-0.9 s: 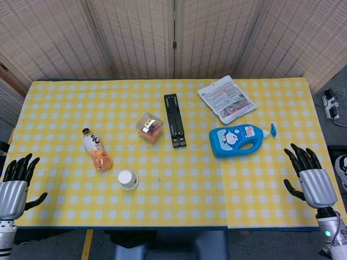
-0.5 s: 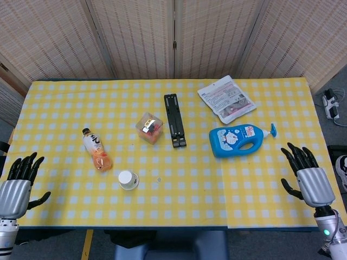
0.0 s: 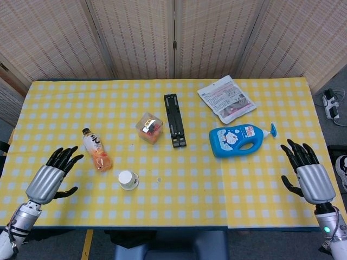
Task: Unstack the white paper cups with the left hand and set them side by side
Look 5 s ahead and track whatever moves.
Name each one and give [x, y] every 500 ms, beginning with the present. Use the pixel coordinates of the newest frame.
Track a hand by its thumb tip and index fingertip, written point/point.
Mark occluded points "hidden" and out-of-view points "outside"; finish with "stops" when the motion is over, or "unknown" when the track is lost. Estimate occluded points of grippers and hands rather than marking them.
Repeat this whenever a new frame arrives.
left robot hand: [77, 188]/[83, 156] [103, 189]/[119, 163] [116, 186]/[130, 166] [119, 185]/[132, 167] [119, 185]/[131, 168] [120, 185]/[132, 169] stops
right robot hand: [283, 176]/[281, 145] [285, 176]/[284, 145] [286, 177]/[285, 146] [288, 177]/[287, 146] [289, 177]/[289, 146] [290, 178]/[290, 146] stops

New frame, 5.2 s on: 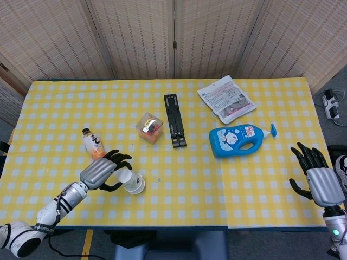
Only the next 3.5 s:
white paper cup: [130, 179] [125, 173] [111, 171] [110, 177] [114, 179] stops
left robot hand: [121, 184]/[131, 168] [118, 178]/[127, 163] [103, 178]/[113, 162] [102, 182]/[112, 168] [107, 184]/[117, 170] [111, 185]/[120, 171] [106, 177]/[116, 157] [72, 169]/[75, 143]

